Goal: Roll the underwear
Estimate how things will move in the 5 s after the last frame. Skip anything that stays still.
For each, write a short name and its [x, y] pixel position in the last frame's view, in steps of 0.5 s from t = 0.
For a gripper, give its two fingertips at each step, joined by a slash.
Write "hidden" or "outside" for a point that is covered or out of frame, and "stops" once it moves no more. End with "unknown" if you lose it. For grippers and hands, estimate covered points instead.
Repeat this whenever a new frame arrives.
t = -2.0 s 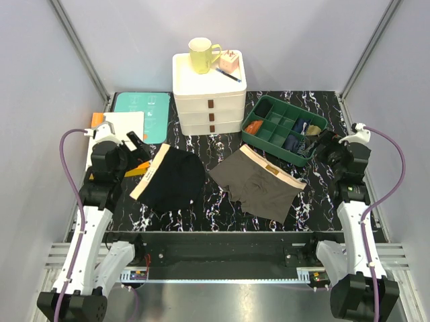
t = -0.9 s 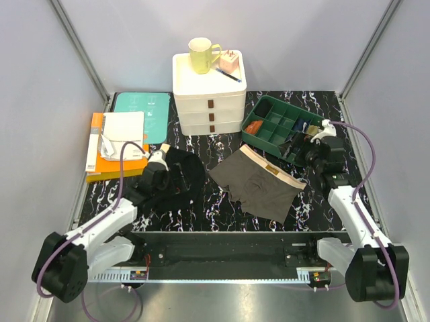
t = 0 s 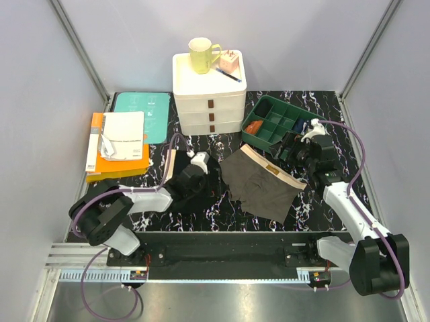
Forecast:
robot's left gripper: [209, 186]/[227, 187] [209, 185]/[228, 188] [158, 189]/[179, 180] [151, 200]/[171, 190] [151, 205]/[170, 195] [154, 207]/[170, 200] [161, 214]/[170, 209] [166, 212]/[166, 212] stops
robot's right gripper: [269, 148]/[286, 152] [255, 154]/[272, 156] [214, 197]/[224, 193] [190, 209]/[196, 207] [191, 213]/[193, 212] [196, 217]/[196, 217] [196, 217]/[196, 217] [196, 217]/[196, 217] [189, 217]/[196, 209] [186, 225]/[191, 216] [189, 226]/[194, 217]

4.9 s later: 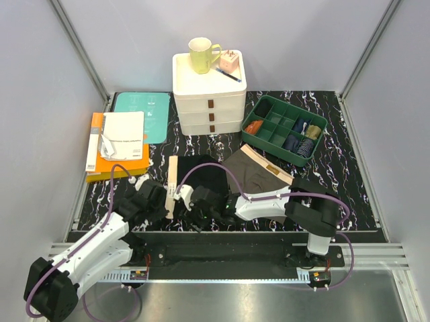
black underwear with beige waistband: [195, 186] [195, 186] [195, 189] [196, 190] [196, 187] [196, 181] [196, 177] [196, 175] stops
robot's left gripper: [166, 213]/[166, 213] [166, 211]/[166, 211] [166, 210]/[166, 210] [167, 206]/[167, 206] [167, 196]/[167, 196] [166, 179]/[166, 179] [169, 169]/[169, 169] [160, 166]/[177, 155] [165, 167]/[179, 159] [167, 168]/[179, 161] [166, 169]/[177, 162]
robot's right gripper: [188, 226]/[193, 217] [190, 218]/[192, 216] [190, 226]/[190, 226] [191, 223]/[191, 223] [195, 194]/[195, 194] [193, 179]/[193, 179] [193, 167]/[193, 167] [195, 161]/[195, 161] [197, 160]/[197, 160] [198, 158]/[198, 158] [199, 157]/[199, 157]

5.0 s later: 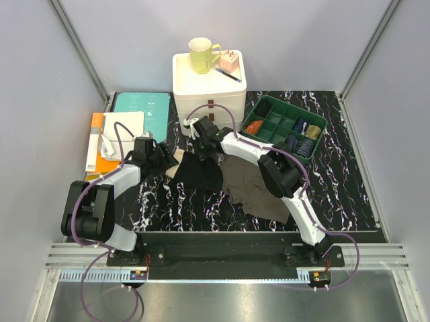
black underwear with beige waistband: [196, 172] [196, 171] [196, 171] [196, 172] [192, 175] [187, 181] [186, 182] [186, 182] [187, 182] [190, 182] [191, 182]
robot's left gripper: [166, 169]/[177, 162] [166, 170]/[176, 163] [167, 161]/[181, 154] [184, 152]/[197, 146] [178, 164]/[191, 159] [169, 183]/[183, 176] [164, 179]/[181, 171] [164, 179]/[181, 171] [170, 189]/[186, 181] [172, 196]/[186, 189] [176, 203]/[188, 197]
robot's right gripper: [199, 158]/[199, 158] [197, 154]/[210, 148] [208, 181]/[218, 179] [206, 182]/[212, 181] [206, 186]/[213, 185] [197, 169]/[208, 166] [202, 176]/[213, 174] [200, 182]/[212, 182] [197, 167]/[208, 169] [205, 165]/[217, 166] [203, 192]/[214, 193]

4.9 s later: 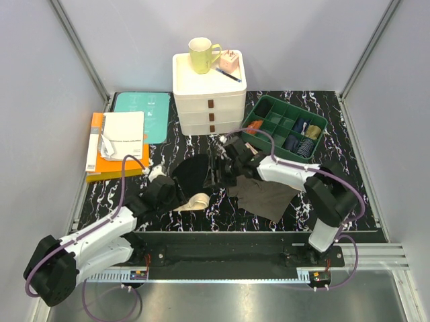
robot's left gripper: [176, 202]/[188, 197] [179, 202]/[189, 197] [182, 204]/[190, 201] [186, 201]/[186, 201] [183, 198]/[183, 198] [181, 199]/[181, 199] [180, 199]/[180, 199] [175, 203]/[175, 203] [166, 209]/[174, 205] [170, 209]/[172, 208] [173, 208]/[173, 208]
robot's right gripper: [205, 185]/[216, 186] [201, 197]/[211, 199] [202, 203]/[210, 204] [199, 202]/[211, 204] [200, 199]/[211, 201] [203, 199]/[211, 201] [205, 203]/[212, 204] [204, 203]/[210, 203] [201, 203]/[207, 203] stops

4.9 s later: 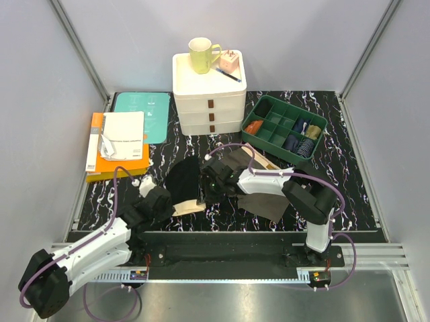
black underwear with beige waistband: [185, 185] [191, 188] [196, 190] stops
robot's left gripper: [173, 208]/[173, 208] [177, 206]/[177, 206] [172, 192]/[184, 187] [174, 187]/[181, 185] [179, 186]/[183, 185] [179, 188]/[183, 187] [181, 188]/[181, 188] [178, 183]/[178, 183] [170, 190]/[179, 187] [170, 202]/[185, 195] [175, 211]/[183, 206]
robot's right gripper: [199, 204]/[206, 204] [206, 209]/[206, 209] [211, 213]/[211, 213] stops

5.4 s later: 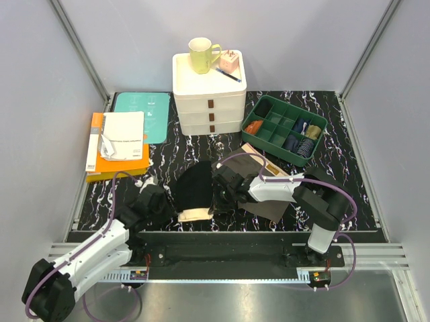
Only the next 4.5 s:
black underwear with beige waistband: [196, 191] [196, 191] [196, 191] [195, 191] [195, 190] [197, 190] [201, 189] [204, 186] [207, 187] [209, 187]
robot's left gripper: [175, 214]/[181, 210] [180, 212]/[180, 212] [180, 212]/[180, 212] [179, 212]/[179, 212] [178, 207]/[178, 207] [190, 202]/[190, 202] [196, 205]/[196, 205] [197, 199]/[197, 199] [197, 201]/[197, 201] [202, 200]/[202, 200]
robot's right gripper: [211, 213]/[211, 213] [211, 213]/[211, 213] [214, 209]/[220, 210] [199, 213]/[199, 213] [198, 216]/[198, 216] [197, 216]/[197, 216] [199, 214]/[199, 214] [209, 209]/[211, 209] [221, 204]/[222, 204] [221, 206]/[223, 206]

